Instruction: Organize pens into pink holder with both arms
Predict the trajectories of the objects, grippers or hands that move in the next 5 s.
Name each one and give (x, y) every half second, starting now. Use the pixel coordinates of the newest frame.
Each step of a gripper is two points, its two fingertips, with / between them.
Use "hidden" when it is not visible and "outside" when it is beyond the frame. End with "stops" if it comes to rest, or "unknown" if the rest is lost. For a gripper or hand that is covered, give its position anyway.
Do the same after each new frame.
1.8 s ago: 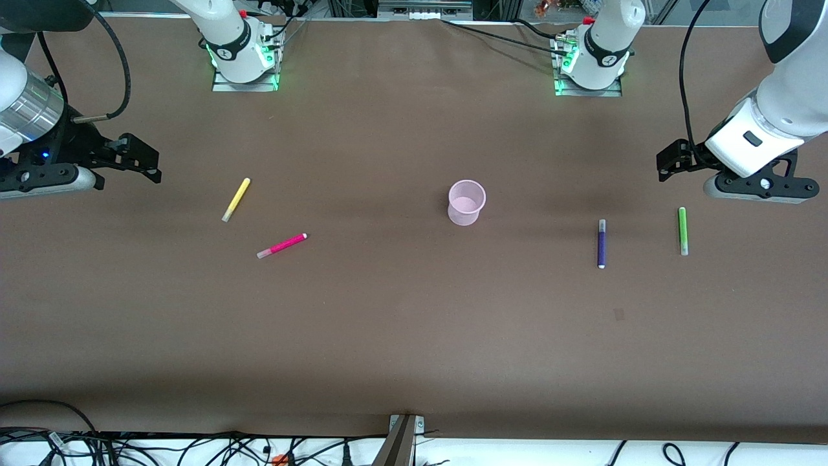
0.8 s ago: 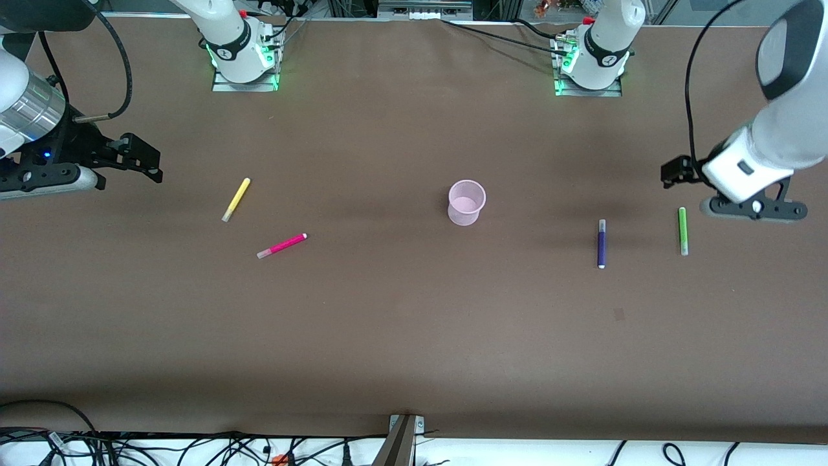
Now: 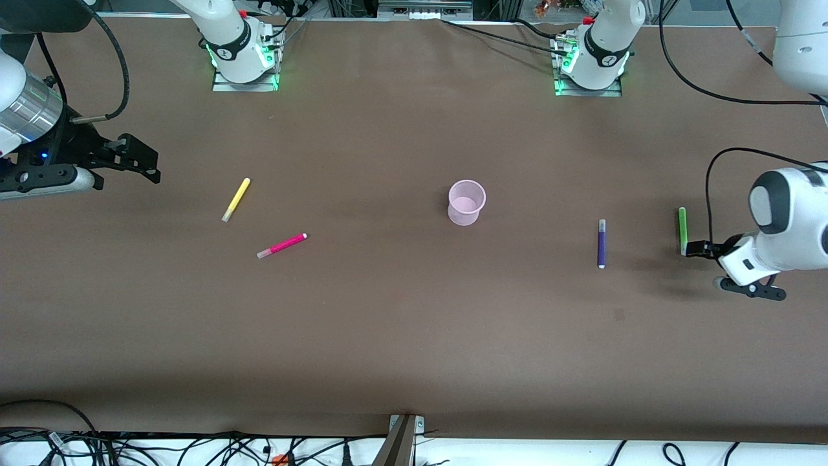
pink pen: (282, 245) (282, 245) (282, 245) (282, 245) (282, 245) (282, 246) (282, 247) (281, 250) (279, 246) (280, 235) (297, 221)
purple pen: (602, 243) (602, 243) (602, 243) (602, 243) (602, 243) (608, 244) (611, 245) (534, 232) hidden (457, 210) (453, 199)
robot's left gripper: (689, 253)/(726, 261) (678, 245)/(713, 253) (660, 241)/(694, 251) (610, 247)/(644, 255) (589, 256)/(611, 262) (596, 261)/(602, 263) (604, 267)/(610, 269) (509, 246)/(515, 251) (438, 213)/(441, 221) (445, 206)/(445, 214) (432, 190)/(432, 197)
robot's right gripper: (105, 185)/(156, 180) (117, 196)/(166, 191) (152, 211)/(196, 211) (237, 220)/(270, 237) (275, 227)/(298, 250) (287, 224)/(308, 248) (292, 229)/(303, 242) (296, 234)/(300, 239) (292, 228)/(296, 233) (297, 217)/(301, 222) (313, 209)/(316, 216)

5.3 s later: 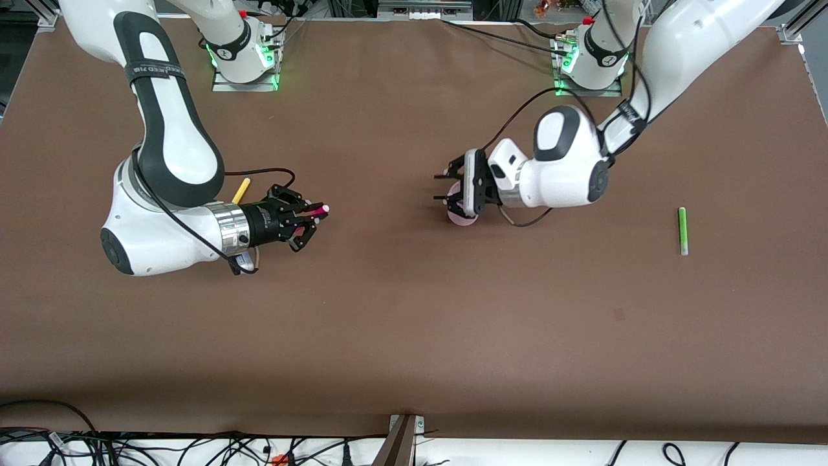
pink pen: (305, 216) (341, 214) (423, 192) (469, 182) (484, 175) (476, 180) (470, 197) stops
robot's left gripper: (437, 178)/(436, 196) (508, 129)/(511, 171) (574, 176)/(602, 207) (656, 178)/(704, 202) (692, 196)/(744, 211) (699, 212)/(745, 218) (725, 199)/(778, 202) (735, 176)/(787, 178) (734, 178)/(787, 181) (735, 189)/(788, 191) (737, 189)/(791, 191)
robot's right gripper: (321, 207)/(325, 214) (358, 208)/(361, 216) (439, 182)/(442, 190) (482, 169)/(486, 175) (497, 157)/(501, 163) (488, 161)/(491, 166) (477, 163)/(489, 179) (430, 191)/(457, 209) (329, 204)/(365, 216) (200, 179)/(240, 186) (125, 138)/(173, 140)

